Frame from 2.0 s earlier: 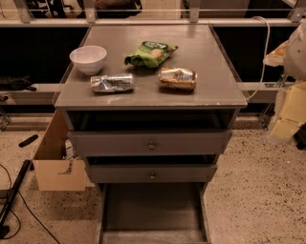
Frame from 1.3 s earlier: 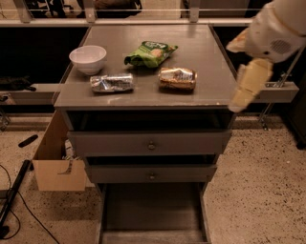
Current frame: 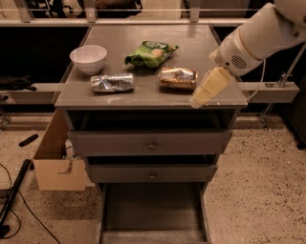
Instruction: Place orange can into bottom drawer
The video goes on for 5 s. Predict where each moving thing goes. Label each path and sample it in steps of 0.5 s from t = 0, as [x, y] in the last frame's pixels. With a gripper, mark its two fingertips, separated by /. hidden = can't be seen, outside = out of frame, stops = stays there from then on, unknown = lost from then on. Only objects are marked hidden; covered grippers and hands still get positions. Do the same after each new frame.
robot gripper: [193, 105]/[209, 57] [184, 96]/[204, 52] [186, 85]/[204, 44] [191, 79]/[205, 38] [187, 83]/[199, 41] [181, 86]/[191, 45] [178, 89]/[187, 50] [179, 94]/[186, 55] [178, 93]/[184, 61] [177, 89]/[182, 66] [177, 87]/[181, 68]

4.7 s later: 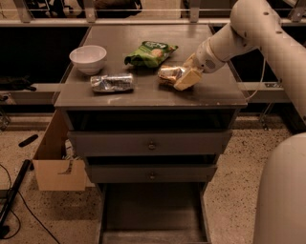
orange can: [176, 77] [177, 75] [179, 71] [189, 64] [202, 66] [201, 84] [199, 102] [189, 123] [181, 150] [169, 174] [165, 184]
robot gripper: [176, 87]/[181, 68] [177, 85]/[182, 66] [179, 80]/[184, 61] [189, 74]/[194, 53] [202, 78]/[208, 55] [200, 98]/[207, 74] [198, 118]/[207, 93] [187, 137]/[197, 114] [178, 163]/[188, 142] [168, 187]/[176, 166] [164, 198]/[171, 177]

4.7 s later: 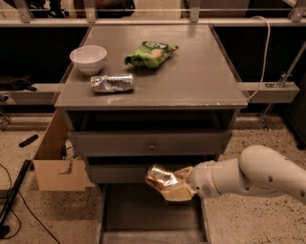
orange can: [165, 182] [165, 186] [164, 190] [156, 205] [146, 213] [149, 211] [157, 208] [160, 209] stops
robot gripper: [164, 195]/[172, 174] [164, 199]/[171, 178] [163, 203]/[170, 182] [156, 217]/[162, 197] [146, 224]/[151, 207] [149, 221]/[154, 204] [156, 219]/[162, 202] [159, 219]/[165, 203] [159, 220]/[164, 205] stops

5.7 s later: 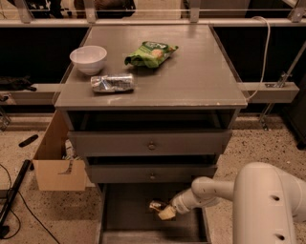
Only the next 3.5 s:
orange can: [161, 209] [161, 209] [162, 211] [161, 216] [161, 220] [162, 223] stops
robot gripper: [160, 217]/[165, 204] [160, 217]/[165, 204] [161, 218]/[166, 205] [160, 223]/[165, 210] [161, 228]/[165, 215] [161, 231]/[165, 218] stops

